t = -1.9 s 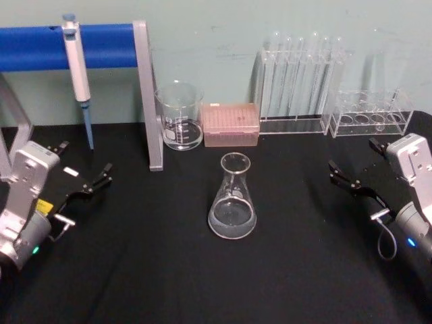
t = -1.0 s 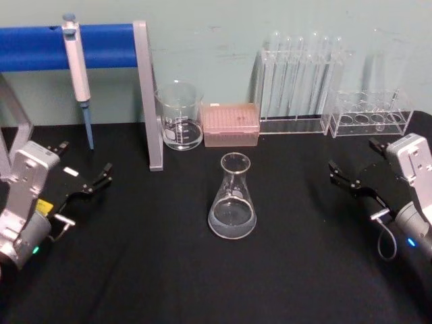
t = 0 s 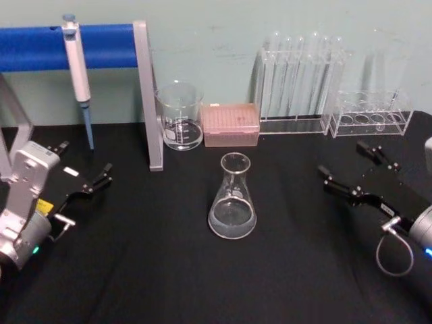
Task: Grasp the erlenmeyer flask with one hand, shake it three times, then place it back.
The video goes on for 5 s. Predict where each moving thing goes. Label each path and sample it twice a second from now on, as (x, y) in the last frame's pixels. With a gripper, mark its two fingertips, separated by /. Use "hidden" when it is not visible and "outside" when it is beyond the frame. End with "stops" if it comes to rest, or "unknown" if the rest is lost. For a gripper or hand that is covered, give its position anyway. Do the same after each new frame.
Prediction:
glass erlenmeyer flask: (233, 200) (233, 200) (233, 200) (233, 200) (233, 200) (233, 200) (233, 200) (233, 200) (233, 200) (232, 201) (241, 178)
robot's right gripper: (325, 171)/(361, 148) (293, 201)/(326, 172) (264, 203)/(295, 173) (245, 197)/(275, 169) (229, 192)/(258, 164) (217, 188)/(246, 160) (214, 187)/(242, 159) (213, 187)/(241, 160) (217, 182)/(237, 163) (221, 179)/(234, 166) (226, 158)/(240, 146)

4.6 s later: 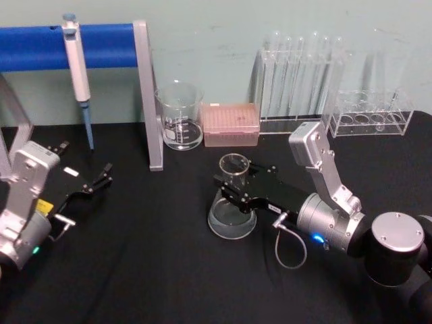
glass erlenmeyer flask: (232, 201) (243, 173) (255, 145) (262, 128) (256, 137) (237, 157) (219, 187) (211, 202) (210, 202) (224, 173) (250, 143)
robot's right gripper: (221, 179)/(234, 166) (229, 147)/(243, 136) (245, 110)/(261, 98) (257, 98)/(273, 86) (252, 103)/(268, 91) (227, 130)/(242, 115) (206, 162)/(218, 144) (196, 182)/(207, 162) (193, 187)/(204, 165) (210, 147)/(223, 130) (242, 107)/(257, 94)

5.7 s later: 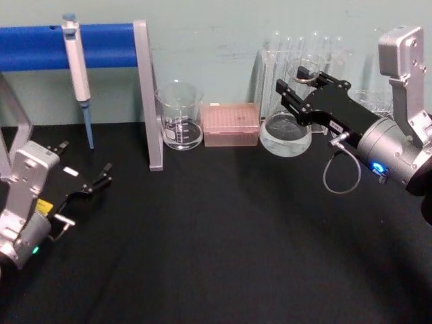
glass erlenmeyer flask: (290, 113) (299, 113) (283, 126) (255, 153) (227, 185) (209, 207) (206, 213) (214, 196) (234, 162) (266, 131) (294, 119)
robot's right gripper: (284, 85)/(301, 76) (296, 84)/(314, 75) (279, 94)/(296, 84) (236, 126)/(251, 112) (204, 163)/(217, 145) (193, 187)/(204, 167) (190, 194)/(200, 173) (199, 174)/(210, 154) (221, 136)/(235, 121) (258, 103)/(275, 91) (288, 90)/(307, 81)

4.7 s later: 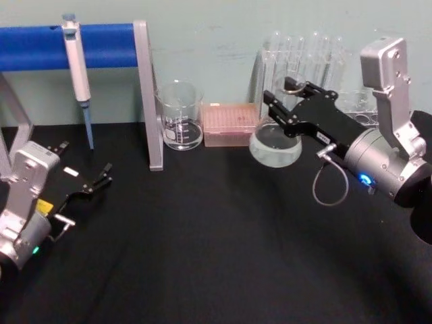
glass erlenmeyer flask: (279, 124) (303, 116) (318, 111) (308, 117) (295, 125) (277, 136) (260, 148) (249, 159) (246, 171) (244, 180) (242, 185)
robot's right gripper: (272, 96)/(290, 86) (296, 88)/(314, 80) (312, 84)/(331, 76) (311, 86)/(330, 78) (280, 98)/(298, 89) (252, 115)/(267, 103) (243, 124)/(257, 110) (238, 135)/(252, 121) (235, 148)/(248, 135) (232, 157)/(244, 144) (230, 163)/(242, 150)

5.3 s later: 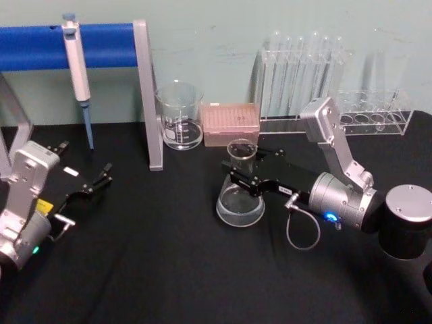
robot's right gripper: (229, 165)/(241, 152) (229, 167)/(241, 155) (228, 169)/(240, 157) (229, 171)/(241, 159) (227, 173)/(243, 157) (222, 179)/(249, 152) (223, 179)/(250, 152) (242, 187)/(268, 159) (270, 190)/(297, 162) (293, 152)/(326, 130) (300, 122)/(338, 107)

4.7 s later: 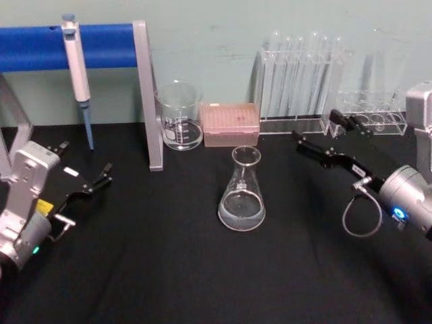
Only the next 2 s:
robot's right gripper: (298, 135)/(334, 117) (296, 128)/(334, 113) (288, 150)/(324, 135) (287, 159)/(322, 144) (287, 159)/(323, 144)

